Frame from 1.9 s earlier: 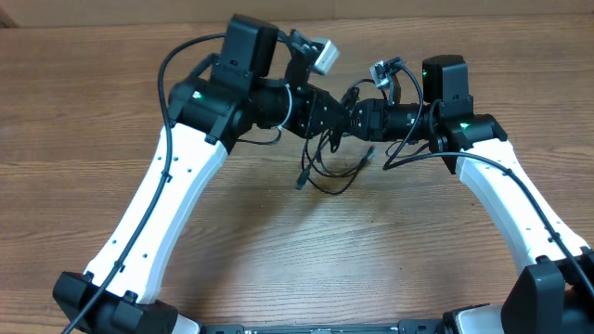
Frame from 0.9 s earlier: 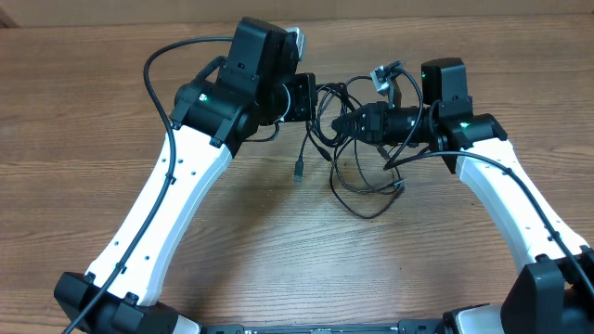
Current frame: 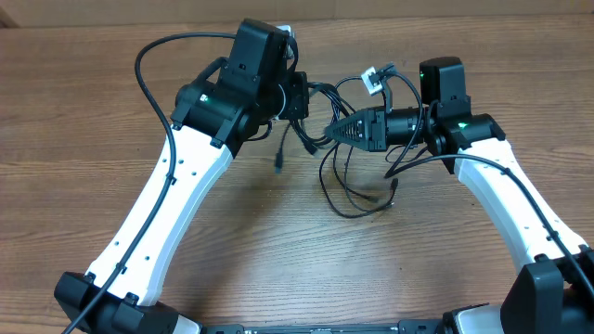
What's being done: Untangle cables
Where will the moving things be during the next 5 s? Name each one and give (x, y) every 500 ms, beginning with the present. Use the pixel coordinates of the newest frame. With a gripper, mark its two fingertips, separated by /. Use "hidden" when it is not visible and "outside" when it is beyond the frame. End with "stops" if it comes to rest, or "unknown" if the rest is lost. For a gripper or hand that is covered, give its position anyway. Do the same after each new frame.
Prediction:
tangled black cables: (334, 142) (326, 142) (318, 142) (310, 142) (312, 142) (320, 144) (318, 145) (311, 148) (306, 151) (302, 154) (300, 156)
robot's left gripper: (295, 89)/(295, 89) (293, 89)/(294, 89) (301, 102)/(302, 102) (314, 98)/(314, 98) (316, 99)/(316, 99) (328, 99)/(328, 99) (328, 99)/(328, 99) (310, 90)/(310, 90) (301, 97)/(301, 97) (312, 114)/(312, 114) (289, 118)/(289, 118)
robot's right gripper: (326, 134)/(328, 132) (318, 139)/(327, 132) (325, 130)/(339, 129) (317, 130)/(330, 128) (320, 128)/(330, 127) (323, 127)/(328, 127) (326, 129)/(326, 129) (316, 139)/(316, 139) (312, 143)/(321, 135) (318, 138)/(331, 122) (317, 123)/(332, 95)

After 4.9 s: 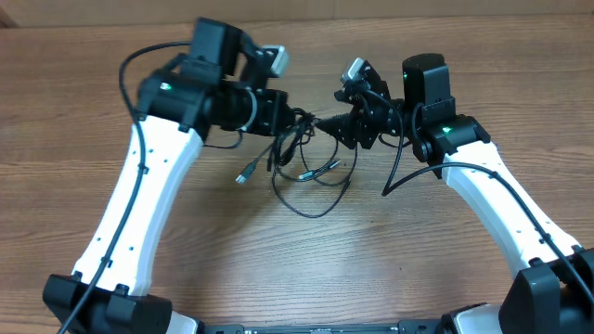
tangled black cables: (301, 156) (300, 156) (300, 156) (301, 156) (303, 158) (309, 157) (333, 139) (336, 132) (325, 139) (290, 161) (292, 156)
robot's left gripper: (292, 117)/(292, 117) (296, 120)/(297, 120) (292, 109)/(292, 109) (293, 106)/(294, 106) (294, 103)/(294, 102) (288, 102)/(288, 102) (283, 113)/(283, 112) (282, 126)/(282, 125) (281, 129)/(281, 129) (281, 130)/(281, 130) (286, 119)/(286, 119)
robot's right gripper: (319, 122)/(334, 96) (297, 135)/(307, 100) (298, 124)/(308, 90) (297, 117)/(306, 88) (298, 106)/(298, 106) (304, 104)/(304, 104) (343, 82)/(343, 82) (359, 85)/(359, 85) (364, 95)/(369, 94) (355, 102)/(393, 102) (346, 131)/(379, 122)

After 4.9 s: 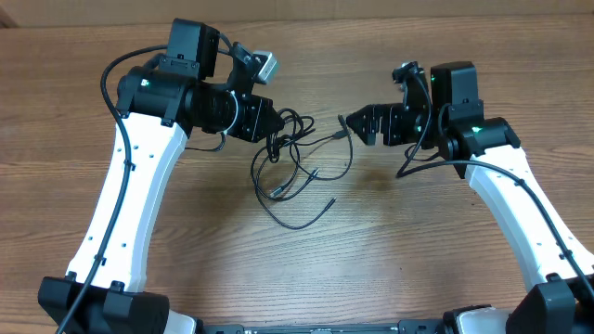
tangled black cables: (291, 158) (297, 149) (282, 137) (274, 138) (272, 139) (272, 139) (279, 143) (289, 148) (297, 149) (311, 137) (293, 145)
robot's left gripper: (283, 122)/(283, 122) (290, 110)/(290, 110) (270, 97)/(270, 98) (268, 95)/(269, 95) (267, 95)/(268, 95) (267, 94)/(267, 94) (277, 95)/(277, 95) (296, 99)/(296, 99) (292, 100)/(292, 100) (269, 117)/(269, 117) (245, 132)/(246, 132)
robot's right gripper: (349, 123)/(384, 118) (337, 149)/(359, 127) (333, 152)/(347, 128) (315, 157)/(325, 132) (303, 132)/(320, 126) (301, 120)/(318, 130) (284, 127)/(296, 140) (290, 121)/(296, 129) (291, 129)/(291, 129) (327, 110)/(327, 110) (359, 74)/(359, 74)

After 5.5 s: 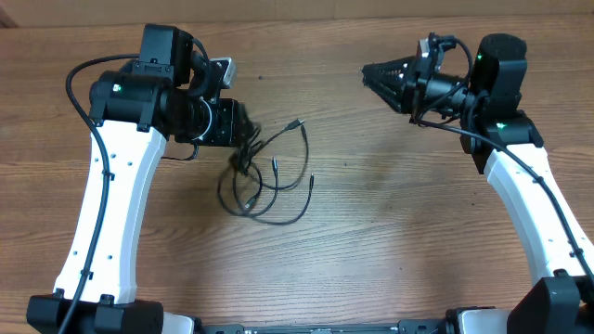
tangled black cables: (259, 172) (247, 172) (240, 172) (240, 172) (240, 172) (240, 172) (240, 172) (243, 170) (257, 163) (270, 155) (280, 170)
robot's left gripper: (230, 129)/(254, 130) (210, 128)/(258, 130) (197, 148)/(245, 144) (202, 184)/(240, 161) (205, 195)/(236, 171) (194, 203)/(220, 169) (178, 192)/(204, 158) (185, 185)/(204, 159) (204, 182)/(204, 181) (232, 125)/(232, 125) (243, 147)/(244, 146)
robot's right gripper: (364, 75)/(364, 80) (366, 102)/(372, 118) (383, 117)/(406, 141) (390, 115)/(418, 141) (389, 116)/(420, 142) (388, 116)/(420, 142) (389, 119)/(421, 145) (389, 118)/(420, 144) (390, 118)/(423, 143) (374, 112)/(406, 124) (350, 113)/(364, 109)

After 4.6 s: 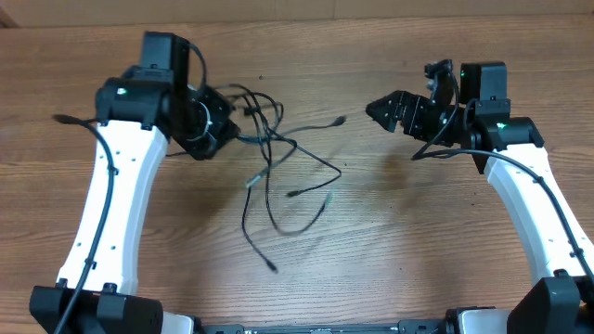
tangled black cables: (273, 154) (281, 173) (278, 173) (283, 177) (292, 180) (298, 177) (304, 174) (295, 156) (287, 151) (279, 155) (271, 159)
robot's left gripper: (238, 132)/(239, 132) (243, 144)/(244, 144) (234, 146)/(234, 146) (241, 155)/(242, 154) (253, 152)/(253, 152) (267, 150)/(267, 150) (278, 150)/(278, 150) (260, 147)/(260, 147) (224, 139)/(225, 139) (225, 132)/(226, 132) (202, 128)/(252, 120)
robot's right gripper: (367, 110)/(397, 118) (341, 120)/(353, 115) (286, 162)/(304, 148) (278, 156)/(311, 144) (280, 158)/(315, 148) (300, 156)/(340, 149) (319, 146)/(359, 145) (364, 130)/(402, 138) (420, 127)/(460, 144) (410, 123)/(447, 140) (394, 117)/(427, 134)

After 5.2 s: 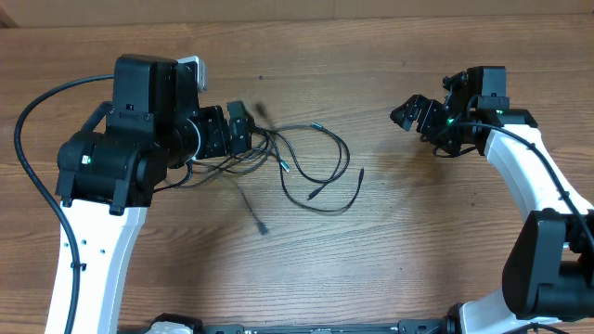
tangled black cables: (267, 161) (267, 162) (267, 162) (267, 162) (267, 162) (268, 162) (269, 162) (273, 152) (275, 132) (283, 129) (300, 135)
robot's left gripper: (201, 128)/(253, 120) (198, 133)/(249, 122) (207, 146)/(251, 127) (213, 159)/(251, 140) (216, 156)/(247, 140) (212, 154)/(243, 138) (225, 156)/(232, 152) (227, 145)/(227, 145) (246, 79)/(246, 79) (265, 91)/(265, 91) (288, 100)/(288, 100)
robot's right gripper: (394, 117)/(426, 134) (394, 117)/(426, 134) (393, 117)/(425, 134) (393, 117)/(425, 134) (393, 117)/(426, 134) (393, 118)/(425, 134) (393, 119)/(425, 135) (393, 123)/(426, 138) (388, 128)/(420, 140) (386, 101)/(418, 101) (352, 127)/(380, 105)

